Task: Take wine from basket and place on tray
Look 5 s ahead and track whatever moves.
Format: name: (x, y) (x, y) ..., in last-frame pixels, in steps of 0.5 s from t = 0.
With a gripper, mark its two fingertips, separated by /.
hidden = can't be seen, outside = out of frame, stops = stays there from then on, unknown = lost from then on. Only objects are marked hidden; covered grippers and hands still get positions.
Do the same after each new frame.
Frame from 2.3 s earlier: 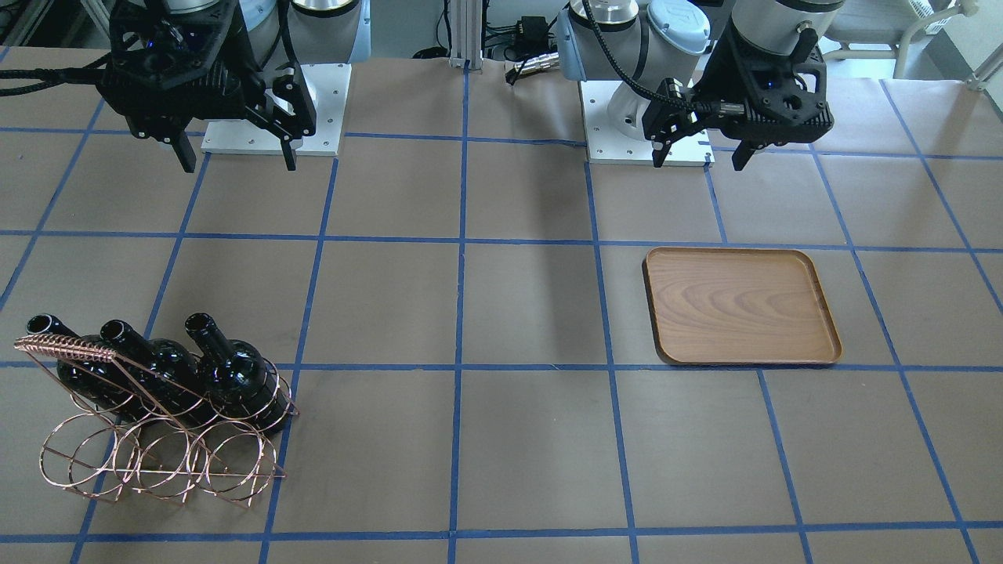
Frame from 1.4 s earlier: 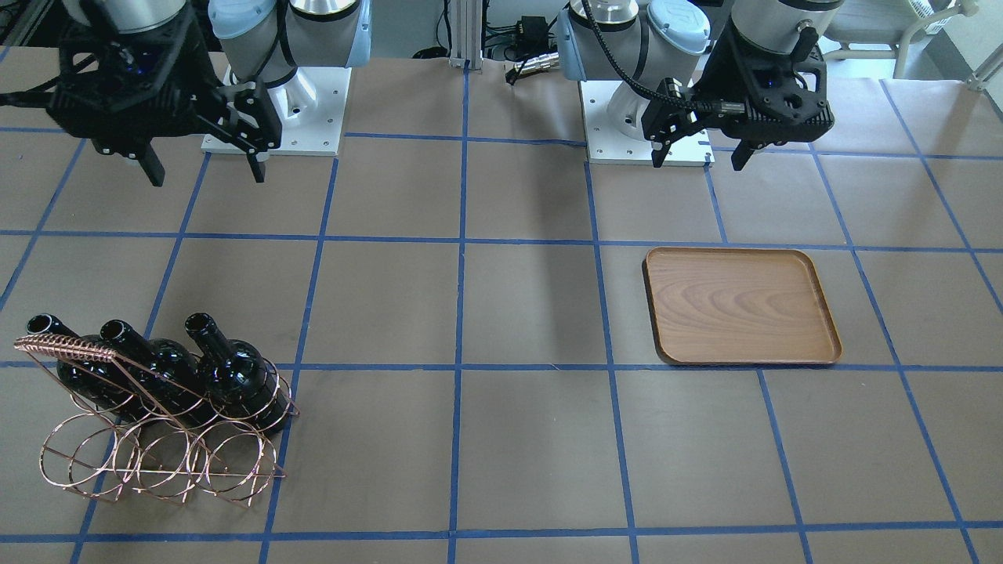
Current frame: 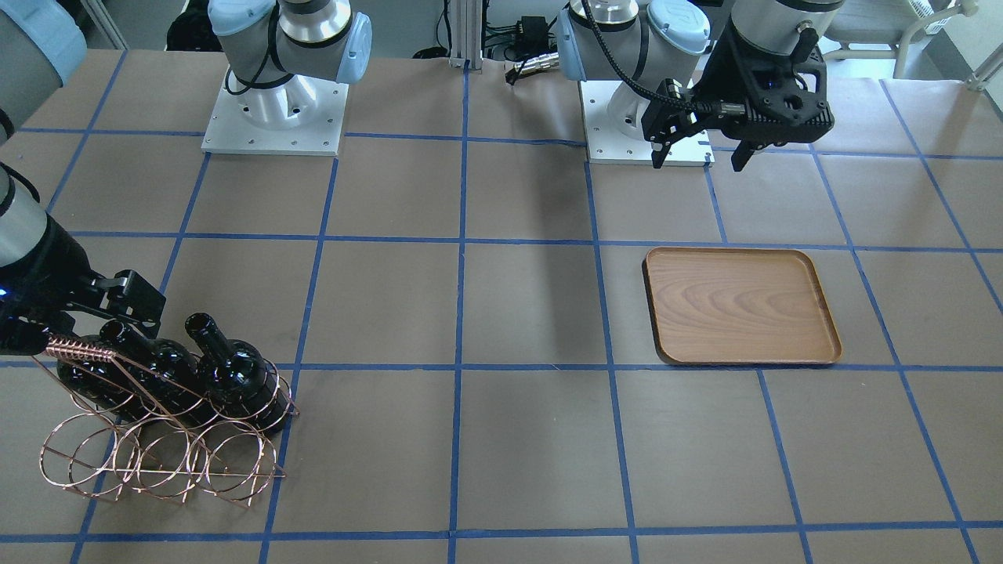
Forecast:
dark wine bottle: (166, 378) (166, 378) (165, 376) (154, 359) (144, 342) (204, 288) (309, 211) (406, 218) (494, 259) (508, 270) (522, 280)
robot's left gripper: (730, 167)/(657, 165) (731, 167)/(657, 165) (731, 167)/(657, 165) (738, 167)/(665, 165) (739, 168)/(666, 166) (739, 168)/(667, 166) (740, 168)/(667, 166) (745, 168)/(671, 165) (796, 171)/(722, 166) (819, 176)/(744, 164) (827, 171)/(752, 167)
robot's right gripper: (154, 326)/(75, 324) (162, 338)/(91, 335) (157, 339)/(103, 336) (150, 342)/(123, 341) (125, 302)/(96, 301) (123, 154)/(90, 152) (281, 108)/(251, 103) (430, 149)/(404, 143) (506, 199)/(482, 194) (528, 226)/(506, 220) (538, 229)/(517, 223)

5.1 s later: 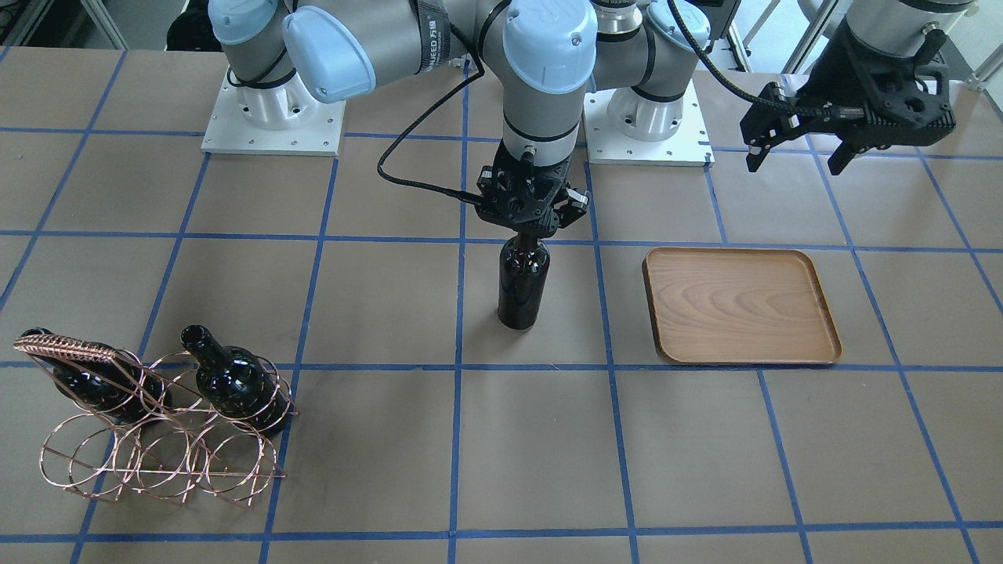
robot's left gripper: (827, 171)/(752, 169) (821, 173)/(748, 174) (811, 180)/(738, 181) (745, 194)/(669, 187) (646, 201)/(572, 183) (573, 225)/(507, 199) (553, 250)/(493, 222) (551, 262)/(498, 234) (547, 264)/(502, 241) (550, 260)/(509, 240) (546, 260)/(513, 243)
robot's right gripper: (538, 229)/(516, 223) (531, 239)/(481, 226) (381, 239)/(300, 233) (281, 205)/(198, 208) (281, 216)/(204, 222) (283, 194)/(195, 201) (279, 175)/(188, 182) stops

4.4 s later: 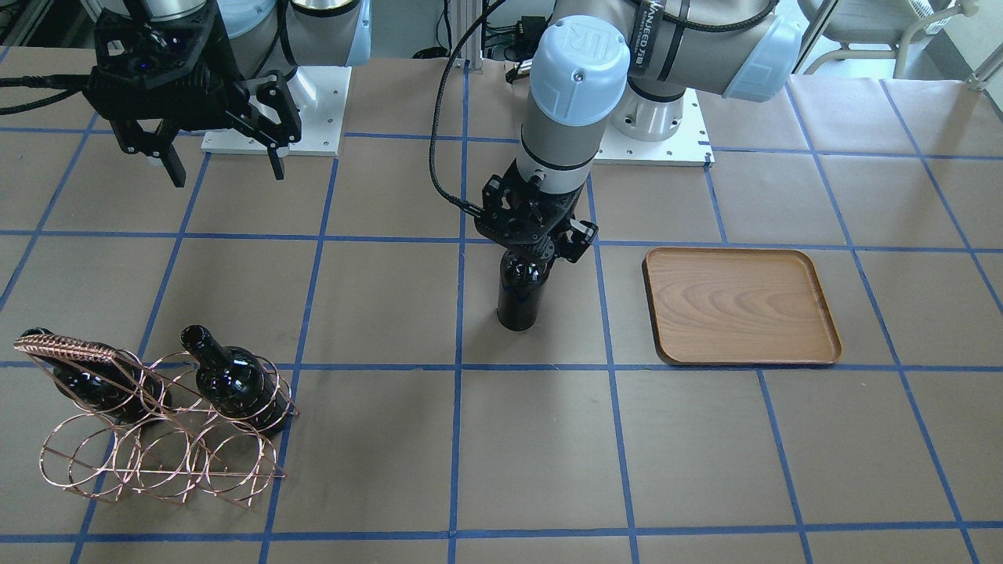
dark wine bottle: (523, 282) (523, 282) (523, 282) (547, 284) (636, 291) (722, 297) (760, 286) (780, 278) (776, 277) stops
robot's left gripper: (550, 261)/(508, 239) (547, 260)/(513, 243) (541, 258)/(518, 246) (545, 256)/(524, 246) (630, 256)/(606, 247) (762, 265)/(737, 258) (823, 256)/(800, 250) (829, 255)/(808, 249) (825, 259)/(805, 253) (848, 255)/(794, 243) (846, 235)/(778, 233)

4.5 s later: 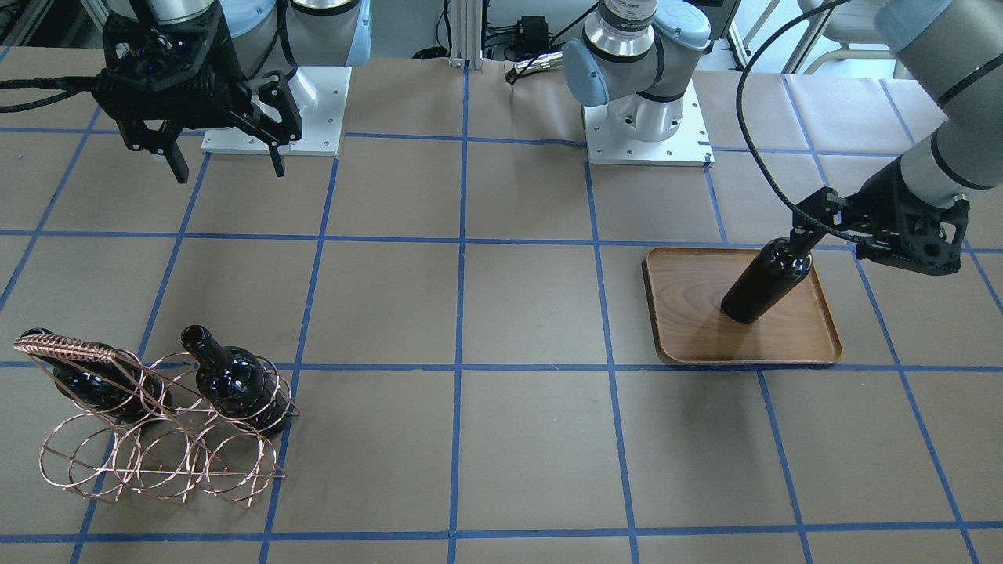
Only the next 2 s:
robot's left gripper: (849, 254)/(794, 242) (845, 235)/(776, 232) (775, 217)/(701, 210) (739, 197)/(665, 185) (731, 188)/(658, 175)

